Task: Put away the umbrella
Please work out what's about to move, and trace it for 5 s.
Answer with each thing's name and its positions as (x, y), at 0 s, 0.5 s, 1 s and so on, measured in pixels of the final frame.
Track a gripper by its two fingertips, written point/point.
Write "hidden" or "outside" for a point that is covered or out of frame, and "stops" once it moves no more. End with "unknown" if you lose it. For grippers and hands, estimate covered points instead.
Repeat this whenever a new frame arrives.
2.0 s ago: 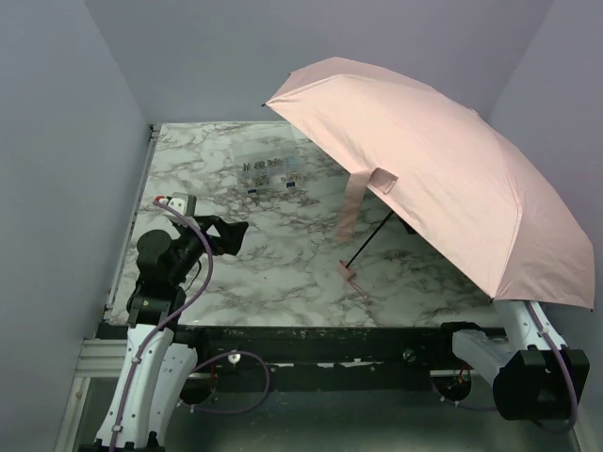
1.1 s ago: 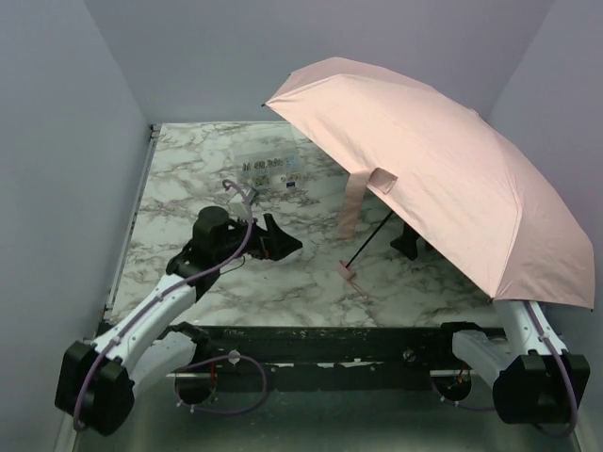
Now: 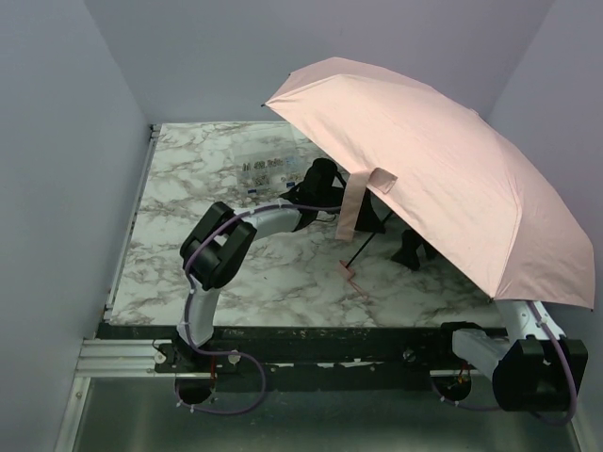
pink folding umbrella: (435, 179) (435, 179) (406, 142) (376, 105) (353, 79) (369, 113) (382, 136) (382, 165) (385, 182) (388, 199) (391, 212)
robot's left gripper: (380, 224)/(385, 229) (394, 223)/(395, 225) (384, 210)/(384, 210) (375, 165)/(375, 165) (365, 189)/(365, 189) (380, 207)/(380, 207) (386, 209)/(386, 210) (365, 204)/(374, 227) (368, 157)/(376, 178) (378, 136)/(383, 151) (396, 160)/(396, 162)
robot's right gripper: (393, 256)/(411, 235) (393, 256)/(411, 235) (396, 257)/(413, 233) (396, 219)/(410, 193) (390, 165)/(394, 148) (368, 165)/(366, 157) (361, 173)/(361, 172) (367, 194)/(366, 193) (375, 212)/(373, 209) (378, 217)/(376, 215) (375, 211)/(373, 208)

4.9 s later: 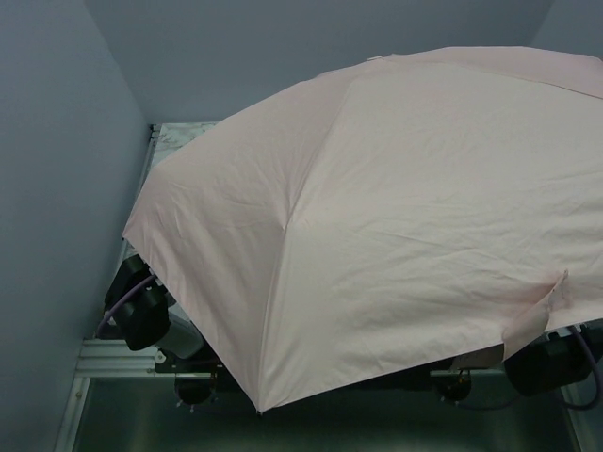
pink folding umbrella: (391, 212) (391, 212) (391, 212) (383, 177) (372, 130) (379, 155) (385, 176) (386, 181) (384, 165) (382, 150) (382, 148)
robot's left gripper: (394, 156)/(395, 162) (390, 163)/(391, 163) (385, 152)/(385, 152) (392, 138)/(392, 138) (388, 146)/(382, 156) (385, 141)/(387, 149) (390, 138)/(390, 138) (394, 149)/(394, 150) (392, 146)/(391, 150) (363, 121)/(360, 134) (355, 82)/(360, 86)
robot's right gripper: (375, 211)/(373, 209) (375, 200)/(371, 188) (374, 216)/(367, 203) (376, 210)/(372, 205) (370, 177)/(369, 176) (369, 180)/(370, 178) (373, 196)/(373, 194) (367, 205)/(362, 199) (369, 202)/(368, 201) (366, 189)/(365, 187) (365, 190)/(365, 189)

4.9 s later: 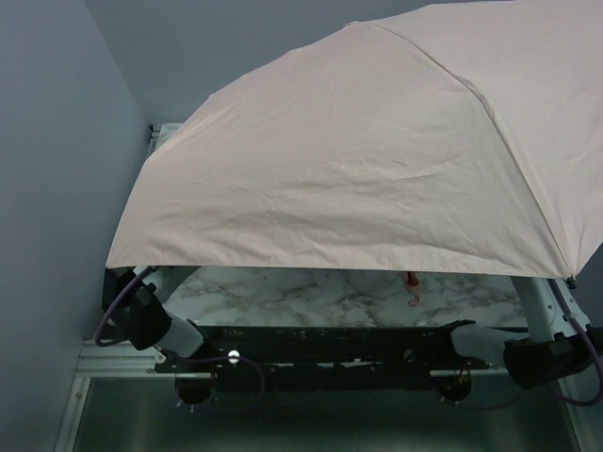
pink folding umbrella: (382, 148) (382, 147) (383, 150) (385, 151) (386, 147) (386, 144) (386, 146) (383, 151) (378, 124) (386, 151) (380, 155)
robot's left gripper: (353, 87)/(357, 92) (358, 75)/(365, 75) (355, 62)/(361, 64) (354, 54)/(358, 56) (359, 55)/(362, 58) (365, 61)/(366, 63) (367, 68)/(369, 69) (370, 94)/(370, 95) (377, 142)/(378, 143) (377, 170)/(378, 170) (370, 168)/(371, 168)
robot's right gripper: (365, 190)/(365, 189) (366, 191)/(366, 189) (365, 191)/(365, 189) (365, 190)/(365, 188) (365, 189)/(365, 187) (365, 189)/(365, 187) (365, 187)/(366, 185) (365, 187)/(365, 186) (360, 185)/(361, 184) (359, 198)/(360, 197) (361, 205)/(366, 194)

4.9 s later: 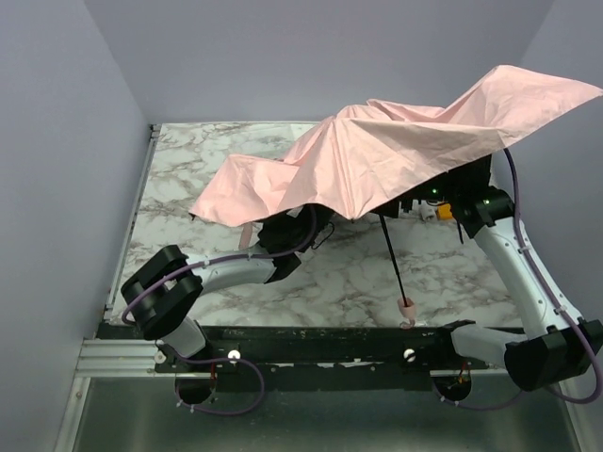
pink folding umbrella: (384, 158) (363, 143) (341, 128) (318, 145) (333, 170) (339, 173) (396, 127) (369, 188) (368, 210) (361, 215) (349, 210)
robot's left gripper: (373, 172)/(373, 172) (353, 151)/(354, 151) (344, 117)/(346, 117) (353, 151)/(355, 151) (371, 177)/(373, 177) (369, 199)/(380, 202) (332, 293)/(334, 320) (270, 224)/(288, 259) (289, 233)/(301, 247) (291, 232)/(299, 247) (276, 222)/(289, 252)
robot's right gripper: (360, 205)/(364, 195) (365, 212)/(370, 198) (365, 224)/(366, 220) (357, 199)/(357, 198) (358, 199)/(358, 199) (364, 203)/(364, 202) (379, 165)/(380, 165) (382, 207)/(382, 205) (384, 231)/(384, 229) (383, 204)/(382, 201) (373, 218)/(373, 216)

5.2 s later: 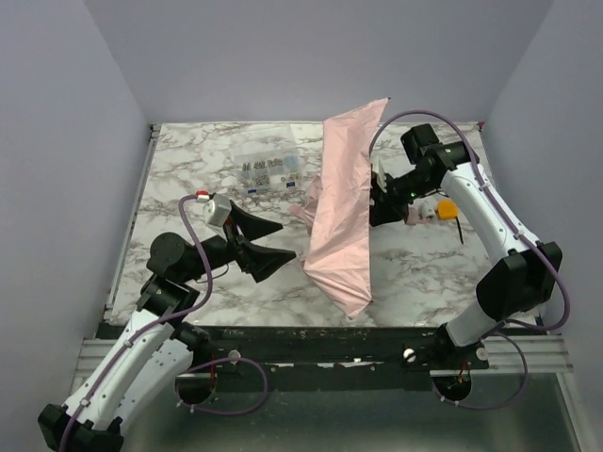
pink folding umbrella: (345, 209) (348, 206) (377, 156) (378, 148) (379, 139) (381, 141) (381, 144) (381, 149) (381, 152) (384, 157) (378, 184)
robot's left gripper: (283, 226)/(295, 251) (291, 229)/(301, 242) (277, 225)/(290, 232) (284, 246)/(289, 229) (298, 246)/(293, 220) (310, 231)/(300, 204) (310, 243)/(300, 216) (316, 248)/(308, 221) (321, 237)/(315, 218) (324, 225)/(324, 225) (313, 174)/(313, 174)
robot's right gripper: (371, 222)/(371, 220) (370, 226)/(370, 224) (394, 169)/(394, 166) (397, 154)/(397, 151) (395, 150)/(395, 147) (397, 152)/(397, 149) (396, 154)/(397, 151) (396, 159)/(396, 156) (397, 162)/(397, 159) (397, 165)/(397, 162) (391, 191)/(391, 187)

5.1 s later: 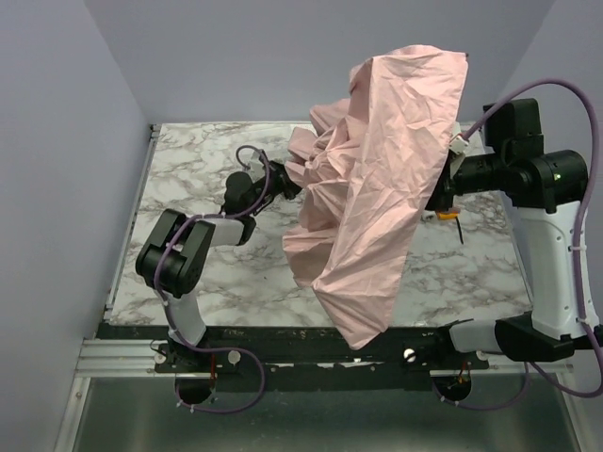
pink folding umbrella: (377, 190) (360, 222) (349, 247) (351, 240) (348, 255) (347, 241) (354, 273) (351, 257) (344, 241) (345, 246) (343, 250)
robot's left gripper: (317, 167)/(317, 167) (324, 163)/(324, 163) (326, 172)/(326, 172) (321, 166)/(321, 166) (330, 177)/(330, 177) (337, 190)/(337, 190) (331, 180)/(331, 180) (340, 175)/(340, 175) (342, 190)/(342, 190) (338, 196)/(338, 196) (341, 178)/(341, 178)
robot's right gripper: (387, 199)/(387, 196) (375, 236)/(375, 233) (378, 271)/(377, 269) (375, 254)/(374, 251) (373, 264)/(372, 262) (370, 245)/(370, 243) (379, 279)/(378, 277) (375, 266)/(374, 264) (366, 242)/(366, 240) (365, 243)/(365, 241) (369, 259)/(368, 257)

